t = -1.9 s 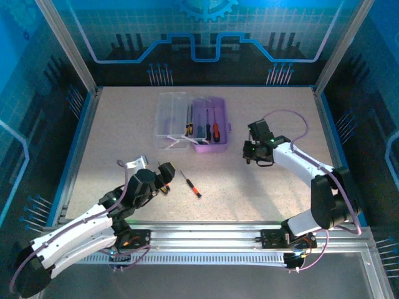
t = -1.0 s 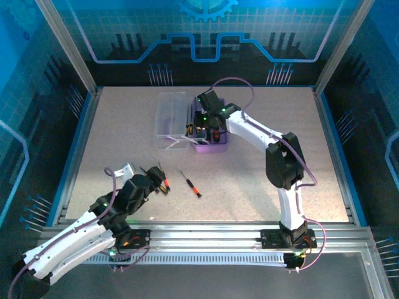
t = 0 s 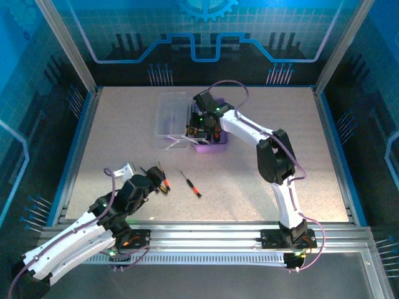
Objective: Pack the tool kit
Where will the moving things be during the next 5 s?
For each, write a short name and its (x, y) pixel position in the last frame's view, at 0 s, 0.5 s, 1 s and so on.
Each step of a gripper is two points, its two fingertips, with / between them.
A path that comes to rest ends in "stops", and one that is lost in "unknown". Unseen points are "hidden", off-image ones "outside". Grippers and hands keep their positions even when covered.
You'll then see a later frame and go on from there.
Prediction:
robot's left gripper: (140, 182)/(157, 170) (151, 184)/(164, 177) (157, 186)/(170, 179) (148, 184)/(155, 179) (155, 179)/(162, 175) (162, 186)/(169, 182) (160, 189)/(167, 185) (156, 192)/(163, 188) (155, 192)/(162, 188) (158, 190)/(164, 188) (159, 191)/(163, 189)
robot's right gripper: (192, 127)/(197, 128) (198, 121)/(203, 121) (208, 137)/(213, 137) (212, 142)/(216, 142) (215, 147)/(220, 147) (217, 149)/(222, 149) (219, 150)/(223, 150) (219, 149)/(224, 149) (220, 149)/(225, 150) stops

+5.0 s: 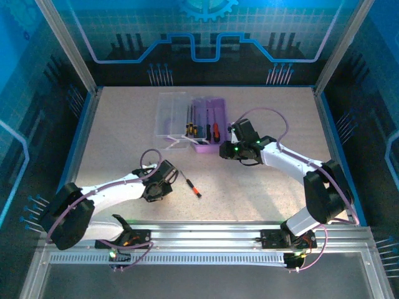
yellow and black screwdriver: hidden hidden hidden (187, 160) (193, 159) (193, 158) (193, 159) (199, 144) (204, 119) (202, 122) (201, 122)
robot's left gripper: (159, 191)/(162, 189) (160, 187)/(162, 187) (165, 178)/(166, 177) (187, 175)/(189, 175) (191, 173)/(193, 173) (191, 172)/(193, 172) (187, 173)/(194, 173) (160, 171)/(181, 169) (151, 174)/(173, 170) stops
robot's right gripper: (221, 152)/(226, 152) (222, 150)/(227, 151) (218, 147)/(223, 148) (195, 141)/(203, 142) (192, 141)/(197, 142) (192, 146)/(195, 147) (191, 147)/(192, 147) (200, 120)/(201, 120) (204, 110)/(204, 110) (201, 111)/(202, 111) (201, 112)/(205, 113)

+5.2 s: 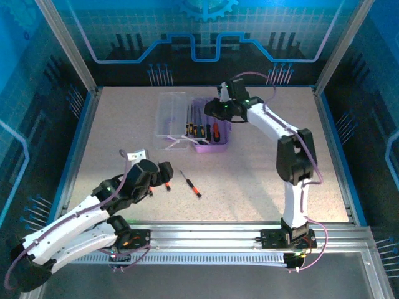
small orange and black screwdriver: (148, 182) (148, 182) (148, 182) (147, 182) (147, 173) (153, 153) (166, 135) (179, 117) (182, 117) stops
robot's left gripper: (145, 172)/(167, 166) (135, 182)/(154, 171) (140, 187)/(152, 180) (142, 185)/(149, 181) (146, 183)/(148, 182) (153, 149)/(155, 148) (182, 119)/(184, 119) (180, 115)/(182, 115) (180, 118)/(184, 118) (179, 115)/(186, 116) (167, 122)/(175, 121)
robot's right gripper: (204, 112)/(209, 114) (210, 147)/(216, 147) (212, 161)/(217, 160) (211, 158)/(216, 157) (211, 158)/(217, 157) (209, 161)/(220, 157) (215, 157)/(230, 153) stops

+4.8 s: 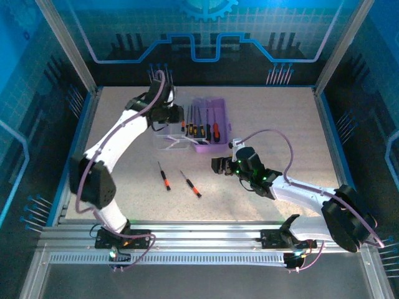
small orange and black screwdriver: (164, 176) (164, 176) (164, 176) (162, 176) (160, 177) (159, 173) (162, 155) (169, 129) (175, 115) (178, 116) (178, 118)
robot's left gripper: (172, 116)/(180, 116) (153, 162)/(164, 159) (158, 173)/(169, 170) (160, 179)/(169, 177) (159, 181)/(164, 180) (159, 176)/(162, 175) (157, 166)/(160, 165) (165, 132)/(168, 132) (179, 114)/(181, 114) (178, 118)/(180, 118) (176, 121)/(184, 120)
robot's right gripper: (214, 159)/(230, 156) (214, 159)/(229, 156) (213, 158)/(228, 156) (213, 159)/(228, 157) (212, 160)/(227, 157) (207, 162)/(220, 159) (207, 162)/(221, 159) (209, 161)/(223, 159) (212, 160)/(226, 158) stops

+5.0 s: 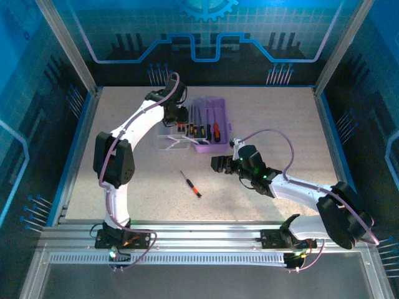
small orange and black screwdriver: (191, 184) (191, 184) (191, 184) (191, 184) (191, 184) (188, 185) (180, 188) (176, 188) stops
robot's left gripper: (176, 121)/(184, 120) (169, 111)/(180, 110) (159, 145)/(171, 143) (169, 176)/(181, 174) (186, 188)/(197, 186) (186, 187)/(194, 186) (179, 190)/(183, 190) (175, 192)/(176, 192) (174, 192)/(174, 192) (171, 186)/(179, 185) (173, 188)/(179, 188)

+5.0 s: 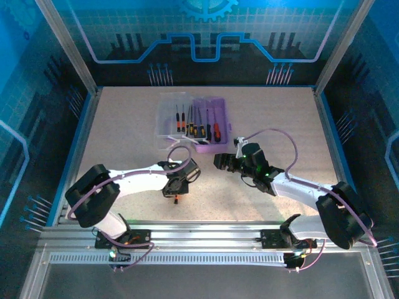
small orange and black screwdriver: (176, 188) (176, 186) (177, 165) (176, 128) (180, 113) (181, 113) (181, 115) stops
robot's left gripper: (173, 188)/(179, 188) (174, 187)/(176, 187) (177, 168)/(179, 168) (175, 122)/(177, 122) (179, 110)/(180, 110) (179, 114)/(181, 114) (176, 116)/(184, 115) (169, 106)/(181, 105) (137, 138)/(148, 132) (143, 147)/(151, 141) (150, 144)/(156, 140)
robot's right gripper: (216, 157)/(228, 157) (216, 156)/(229, 157) (216, 157)/(229, 158) (216, 157)/(229, 158) (217, 156)/(230, 157) (217, 156)/(230, 157) (217, 156)/(230, 156) (218, 156)/(231, 157) (221, 156)/(234, 156) (226, 129)/(236, 131) (223, 133)/(231, 135)

